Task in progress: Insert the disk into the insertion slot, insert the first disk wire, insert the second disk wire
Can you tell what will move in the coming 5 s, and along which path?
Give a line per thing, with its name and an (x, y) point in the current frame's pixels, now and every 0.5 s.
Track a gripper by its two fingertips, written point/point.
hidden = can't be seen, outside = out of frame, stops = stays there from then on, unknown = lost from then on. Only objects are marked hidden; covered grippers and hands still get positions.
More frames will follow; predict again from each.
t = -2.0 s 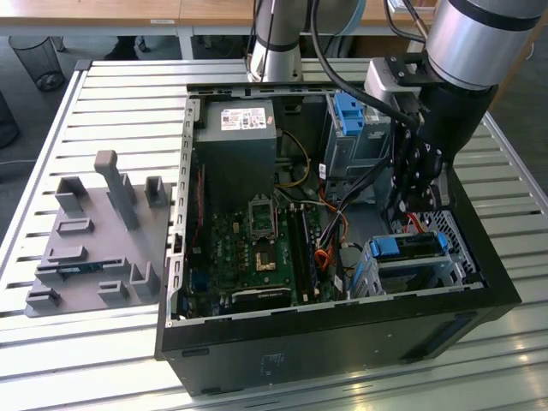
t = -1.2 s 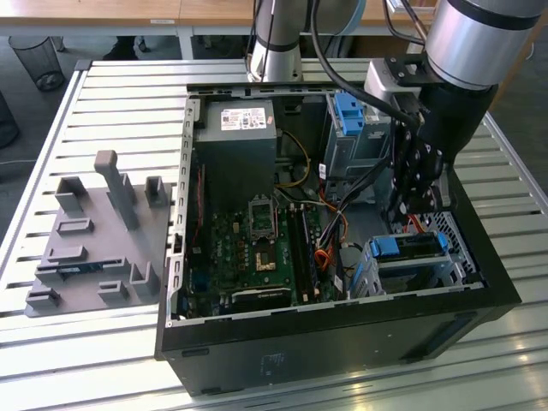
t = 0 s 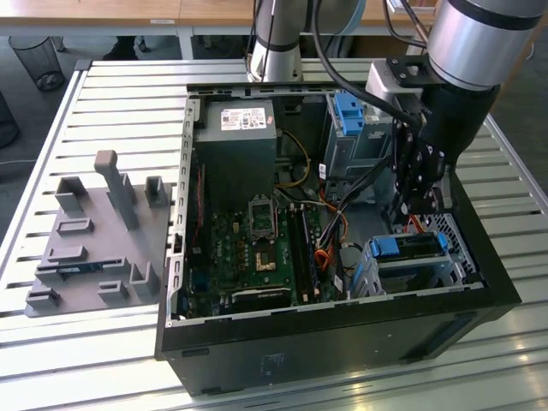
gripper: (400, 214)/(401, 216) (402, 214)/(403, 216) (403, 216)/(405, 218) (404, 217)/(406, 220) (405, 216)/(407, 219) (409, 222)/(410, 225) (411, 225)/(413, 227) (413, 224)/(415, 227) (415, 227)/(417, 229) stops

